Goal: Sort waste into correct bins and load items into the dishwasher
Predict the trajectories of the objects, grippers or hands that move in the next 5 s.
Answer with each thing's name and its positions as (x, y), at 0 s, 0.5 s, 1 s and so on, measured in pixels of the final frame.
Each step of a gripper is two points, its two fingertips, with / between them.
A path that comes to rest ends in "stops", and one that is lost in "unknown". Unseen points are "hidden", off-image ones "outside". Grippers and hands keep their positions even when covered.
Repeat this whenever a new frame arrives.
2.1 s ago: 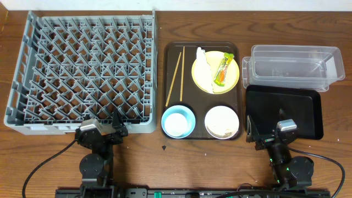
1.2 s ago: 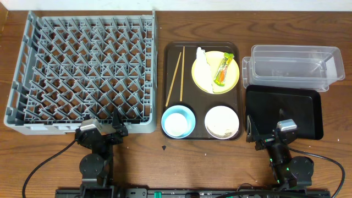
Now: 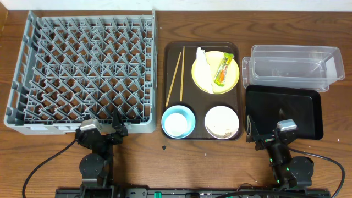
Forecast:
robot's left gripper: (90, 115)/(116, 110) (90, 115)/(116, 110) (90, 115)/(116, 110) (90, 115)/(116, 110) (90, 115)/(116, 110) (90, 115)/(116, 110) (93, 108)/(121, 106) (102, 100)/(130, 100) (117, 98)/(142, 98) (120, 98)/(145, 99) (121, 98)/(145, 99)
robot's right gripper: (249, 116)/(278, 111) (249, 116)/(278, 111) (249, 116)/(278, 111) (249, 116)/(278, 111) (249, 116)/(278, 111) (249, 116)/(278, 111) (248, 114)/(278, 105) (244, 88)/(271, 81) (221, 74)/(240, 69) (194, 63)/(217, 56) (198, 72)/(210, 69)

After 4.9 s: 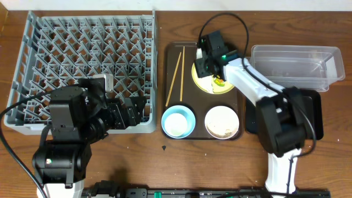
crumpled white napkin: (204, 69) (205, 67) (258, 60) (278, 66) stops
green and orange snack wrapper: (224, 69) (224, 69) (224, 69) (224, 69) (224, 69) (243, 65) (266, 60) (281, 61) (282, 72) stops
robot's right gripper: (198, 68)/(210, 65) (207, 66)/(207, 66) (270, 48)/(270, 48) (271, 42)/(284, 53) (213, 62)/(229, 63) (221, 74)/(224, 75) (244, 52)/(244, 52) (283, 54)/(291, 63) (249, 38)/(263, 43) (185, 64)/(200, 60) (186, 75)/(201, 72)

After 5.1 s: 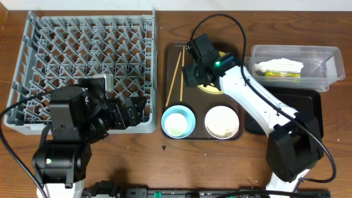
white cup: (176, 124) (176, 124) (181, 108) (186, 92) (185, 79) (176, 87) (174, 85) hidden hidden (89, 112) (89, 112)
robot's left gripper: (121, 99)/(145, 99) (121, 99)/(145, 99) (118, 95)/(143, 96) (118, 85)/(142, 86) (156, 72)/(164, 80) (169, 86)/(170, 94) (168, 85)/(171, 91) (124, 92)/(134, 83) (75, 115)/(91, 103) (74, 119)/(95, 103) (86, 100)/(108, 89)
robot's right gripper: (185, 77)/(201, 75) (188, 99)/(203, 94) (183, 119)/(189, 116) (195, 96)/(195, 96) (197, 67)/(197, 67) (178, 75)/(178, 75) (183, 74)/(185, 60) (198, 79)/(208, 73) (186, 93)/(200, 83) (187, 94)/(201, 84) (190, 91)/(213, 82)

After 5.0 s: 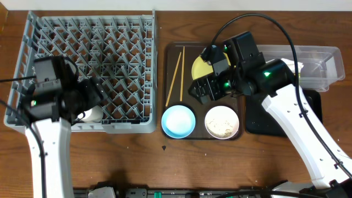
white bowl: (222, 122) (222, 122) (222, 122) (226, 121) (230, 119) (229, 117) (233, 108) (263, 98) (271, 95) (277, 98) (276, 98)
robot's left gripper: (84, 101)/(106, 89) (111, 101)/(134, 100) (112, 100)/(135, 101) (112, 102)/(135, 102) stops
robot's right gripper: (190, 91)/(212, 82) (202, 105)/(215, 104) (201, 118)/(212, 117) (207, 123)/(212, 122) (212, 116)/(218, 115) (213, 120)/(213, 120) (217, 101)/(217, 101) (258, 90)/(258, 90) (272, 90)/(272, 90) (278, 94)/(278, 94) (277, 94)/(277, 94)

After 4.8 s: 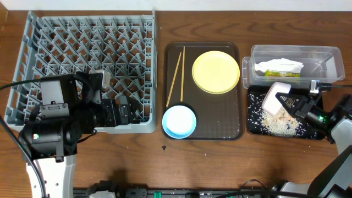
white bowl: (276, 98) (276, 100) (275, 98) (263, 97) (222, 112) (223, 118) stops
robot's left gripper: (110, 103)/(137, 103) (110, 103)/(137, 103) (110, 103)/(137, 103) (110, 103)/(137, 103) (110, 103)/(137, 103) (110, 103)/(137, 103) (126, 85)/(150, 86) (170, 77)/(196, 85) (180, 80)/(194, 83) (184, 82)/(188, 83) (183, 81)/(184, 82)
robot's right gripper: (277, 95)/(277, 95) (277, 95)/(277, 95) (276, 95)/(276, 95) (264, 95)/(264, 95) (211, 116)/(211, 116) (205, 125)/(219, 118) (227, 83)/(245, 82) (237, 89)/(252, 90) (236, 92)/(252, 94) stops

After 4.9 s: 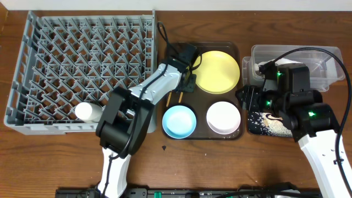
wooden chopstick: (185, 75) (163, 53) hidden hidden (150, 80) stops
wooden chopstick: (174, 79) (174, 79) (174, 79) (174, 79) (174, 79) (176, 80) (176, 85) (157, 74) (146, 85) stops
robot's left gripper: (184, 85)/(185, 85) (158, 66)/(159, 66) (143, 77)/(147, 77) (166, 60)/(172, 62) (177, 69)/(185, 72) (174, 75)/(182, 78) (179, 81)/(180, 81) (158, 62)/(160, 62) (144, 73)/(150, 73) (124, 71)/(146, 73) (103, 84)/(135, 86)

